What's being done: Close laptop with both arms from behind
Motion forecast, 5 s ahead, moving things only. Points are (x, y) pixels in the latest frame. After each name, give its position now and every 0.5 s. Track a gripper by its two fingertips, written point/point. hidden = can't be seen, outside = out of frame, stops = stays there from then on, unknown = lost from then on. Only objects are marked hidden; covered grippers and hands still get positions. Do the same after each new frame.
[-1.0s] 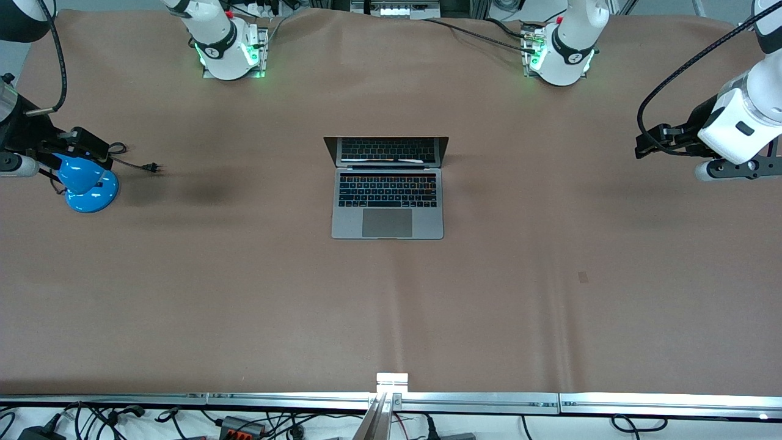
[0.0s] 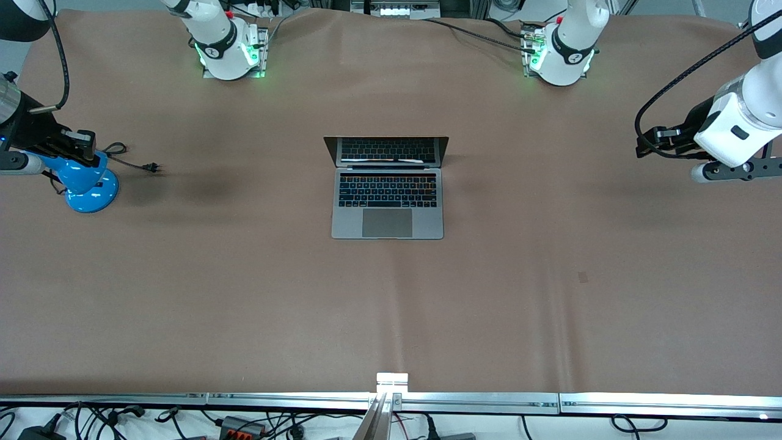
silver laptop: (387, 187) (387, 187) (387, 187) (387, 187) (387, 187) (387, 187) (387, 192) (387, 200) stops
robot's left gripper: (639, 153)/(675, 150) (650, 149)/(654, 148) (586, 150)/(586, 150) (489, 136)/(489, 136) (454, 124)/(455, 124) (449, 132)/(450, 132) (431, 144)/(431, 144) (430, 164)/(430, 164) (431, 187)/(431, 187) (431, 202)/(432, 202) (430, 206)/(430, 206)
robot's right gripper: (90, 163)/(97, 163) (100, 160)/(101, 160) (156, 154)/(156, 154) (233, 136)/(234, 136) (317, 113)/(317, 113) (349, 119)/(350, 119) (341, 136)/(342, 136) (336, 154)/(336, 154) (342, 187)/(342, 187) (346, 211)/(346, 211) (344, 216)/(344, 216)

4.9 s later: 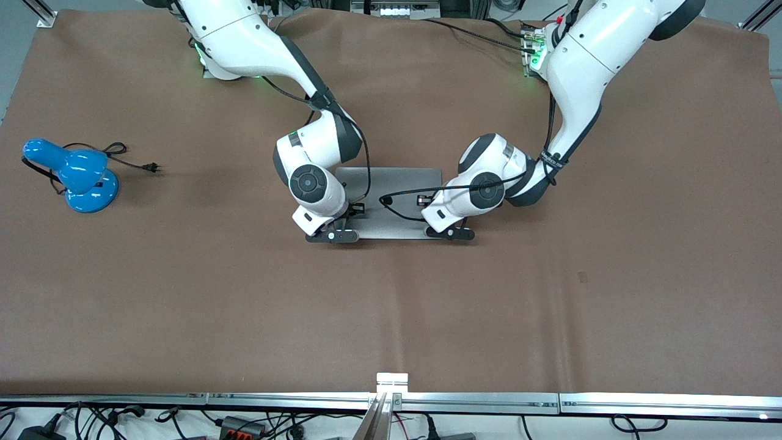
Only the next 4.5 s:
robot's left gripper: (430, 205)/(431, 205) (436, 213)/(436, 213) (495, 203)/(495, 203) (609, 189)/(613, 190) (665, 168)/(701, 169) (655, 162)/(701, 161) stops
robot's right gripper: (345, 215)/(345, 215) (336, 224)/(336, 224) (293, 217)/(294, 217) (215, 226)/(221, 225) (126, 226)/(166, 227) (51, 218)/(99, 218) (42, 208)/(92, 208) (48, 201)/(97, 201) (57, 170)/(104, 170) (61, 153)/(107, 153)

